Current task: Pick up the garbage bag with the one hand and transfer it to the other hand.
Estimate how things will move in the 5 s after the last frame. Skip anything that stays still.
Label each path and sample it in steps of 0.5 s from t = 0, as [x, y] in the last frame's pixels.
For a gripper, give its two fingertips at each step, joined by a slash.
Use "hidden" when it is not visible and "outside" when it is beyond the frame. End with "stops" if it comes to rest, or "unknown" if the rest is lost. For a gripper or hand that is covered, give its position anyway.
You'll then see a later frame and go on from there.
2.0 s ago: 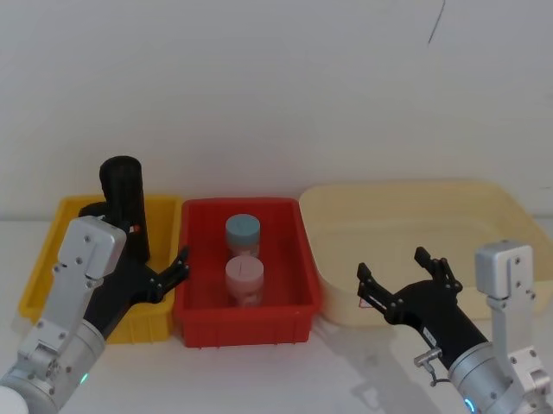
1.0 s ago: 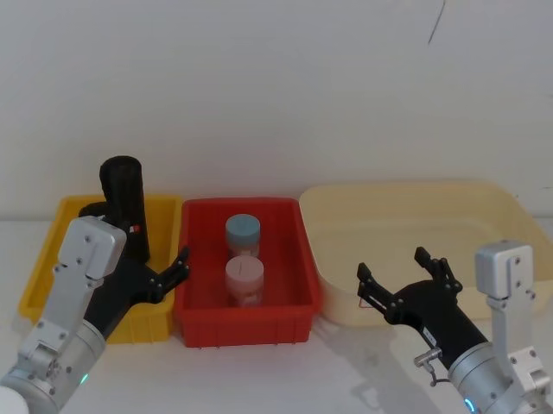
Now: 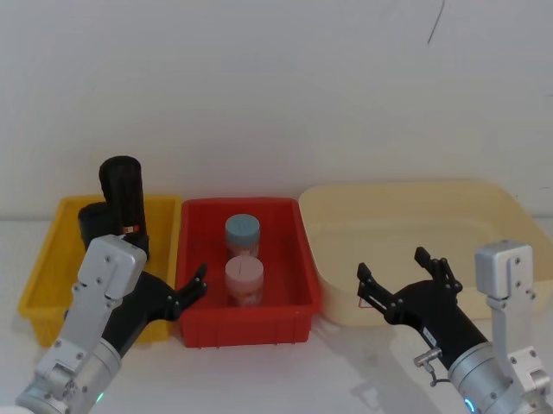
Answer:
black garbage bag roll: [105, 255] [105, 255] [105, 255] [105, 255] [105, 255] [105, 255] [105, 255] [110, 254] [121, 236] [157, 191] [221, 170]
robot's left gripper: [151, 240]/[206, 270] [142, 246]/[199, 276] [105, 252]/[166, 278] [67, 257]/[131, 276] [55, 256]/[118, 271] [62, 243]/[122, 259] [78, 225]/[134, 241] [106, 217]/[139, 228] [117, 198]/[142, 207] [158, 149]/[181, 161] [226, 126]/[247, 140]

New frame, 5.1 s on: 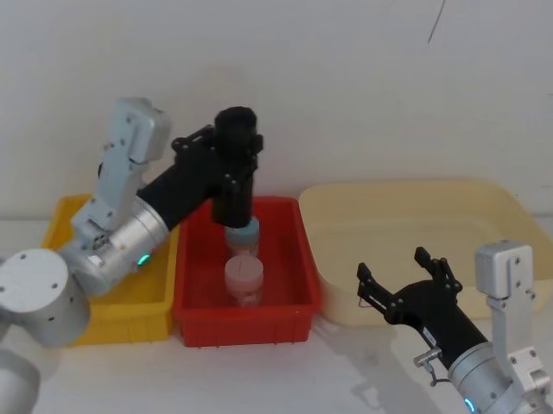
black garbage bag roll: [234, 167] [282, 187] [308, 193] [318, 195] [322, 195] [323, 196] stops
robot's left gripper: [241, 127]/[262, 142] [292, 147]/[311, 162] [318, 152]/[337, 167] [330, 153]/[349, 169] [334, 154]/[352, 169] stops
robot's right gripper: [361, 270]/[416, 253] [361, 270]/[416, 253] [361, 270]/[416, 253] [357, 270]/[412, 251] [350, 269]/[404, 250] [332, 264]/[384, 243] [318, 254]/[370, 232] [309, 249]/[360, 228] [301, 245]/[352, 224] [299, 236]/[350, 216] [309, 227]/[340, 215]

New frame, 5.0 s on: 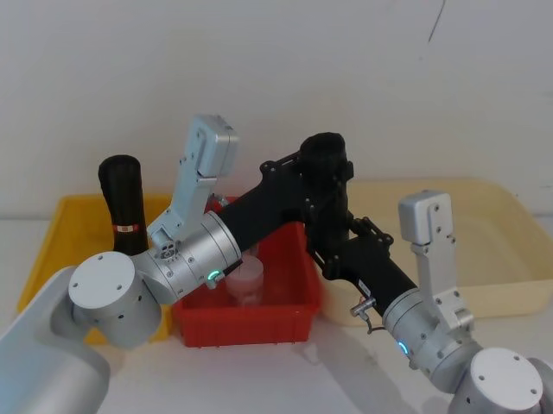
black garbage bag roll: [326, 198] [334, 213] [352, 214] [385, 200] [418, 190] [419, 206] [420, 221] [421, 228] stops
robot's left gripper: [335, 154]/[354, 170] [332, 150]/[359, 173] [323, 144]/[367, 181] [323, 144]/[367, 181] [323, 144]/[367, 181] [316, 144]/[361, 181] [274, 144]/[323, 179] [207, 154]/[261, 184] [171, 162]/[228, 188] [160, 165]/[218, 190] [156, 166]/[215, 191]
robot's right gripper: [309, 227]/[340, 215] [313, 225]/[343, 214] [329, 215]/[360, 207] [364, 197]/[395, 194] [407, 181]/[441, 182] [415, 180]/[467, 183] [408, 166]/[461, 169] [395, 146]/[448, 147] [350, 181]/[402, 174] [308, 226]/[359, 210] [281, 254]/[329, 229]

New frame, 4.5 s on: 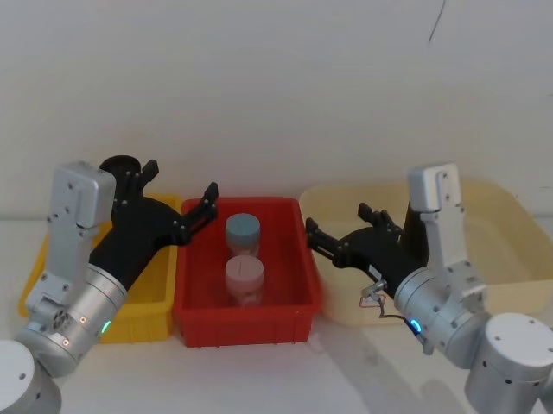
jar with pink lid: [245, 283] [245, 283] [245, 283] [245, 283] [245, 283] [245, 282] [247, 279] [250, 279] [258, 267] [304, 216] [362, 188]
robot's right gripper: [308, 226]/[359, 210] [281, 254]/[329, 229] [260, 281]/[305, 249] [244, 292]/[286, 260] [230, 286]/[272, 257] [229, 279]/[272, 251] [231, 284]/[273, 256] [236, 285]/[264, 265] [245, 267]/[274, 249] [295, 205]/[326, 195] [357, 181]/[389, 173]

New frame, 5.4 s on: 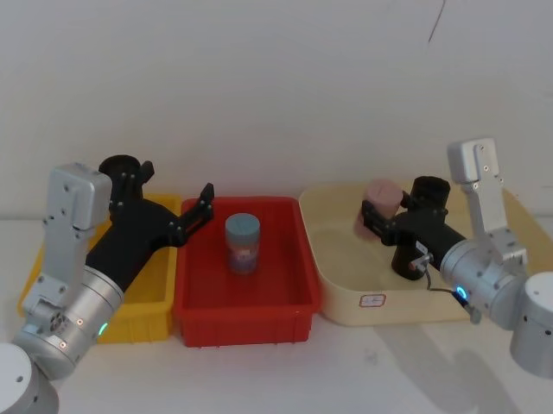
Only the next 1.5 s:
jar with pink lid: [378, 210] [356, 226] [333, 243] [320, 253]
robot's right gripper: [365, 209]/[397, 200] [345, 239]/[386, 224] [344, 218]/[392, 204] unknown

